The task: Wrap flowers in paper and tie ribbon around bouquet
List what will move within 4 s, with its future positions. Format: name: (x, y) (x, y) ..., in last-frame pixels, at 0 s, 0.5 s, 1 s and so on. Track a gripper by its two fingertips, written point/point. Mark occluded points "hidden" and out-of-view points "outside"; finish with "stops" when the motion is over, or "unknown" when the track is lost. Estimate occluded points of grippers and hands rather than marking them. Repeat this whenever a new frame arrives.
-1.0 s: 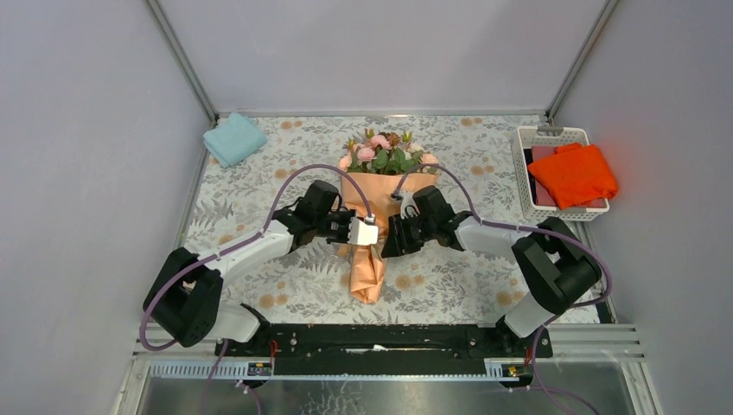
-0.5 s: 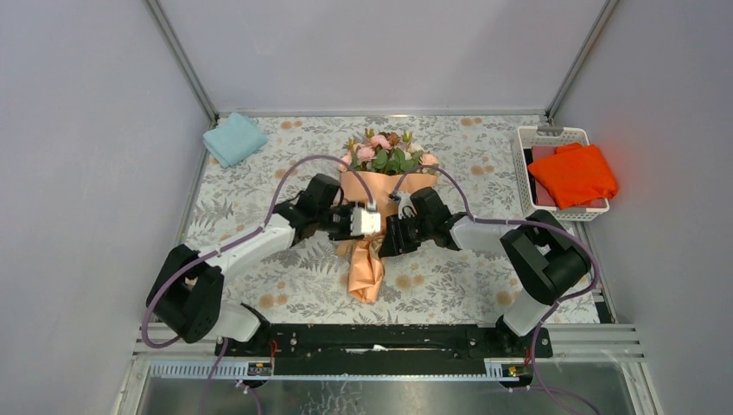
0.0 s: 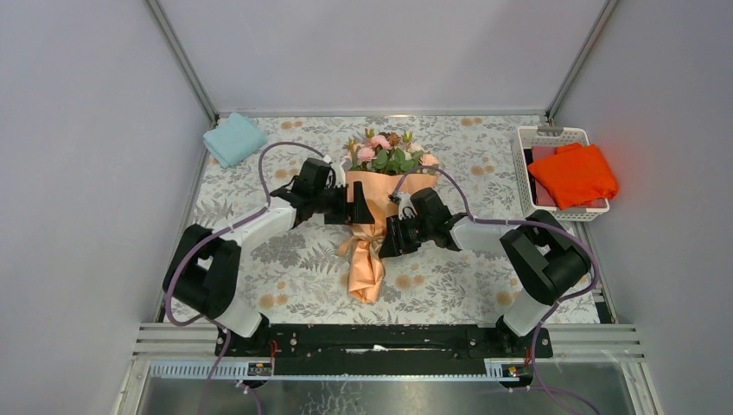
tan ribbon: (363, 241) (363, 241) (363, 242) (368, 246) (370, 249) (369, 252) stops
robot's left gripper: (353, 220)/(374, 219) (367, 225)/(367, 225) (351, 222)/(351, 222) (345, 226)/(357, 232) (358, 240)/(369, 246) (352, 239)/(352, 239) (330, 249)/(330, 249) (325, 240)/(327, 266) (275, 199)/(303, 207)
robot's right gripper: (380, 255)/(386, 252) (379, 255)/(386, 253) (384, 258)/(384, 258) (389, 264)/(389, 264) (389, 264)/(389, 264) (391, 267)/(391, 267) (393, 271)/(393, 271) (386, 273)/(402, 266) (452, 195)/(483, 195)

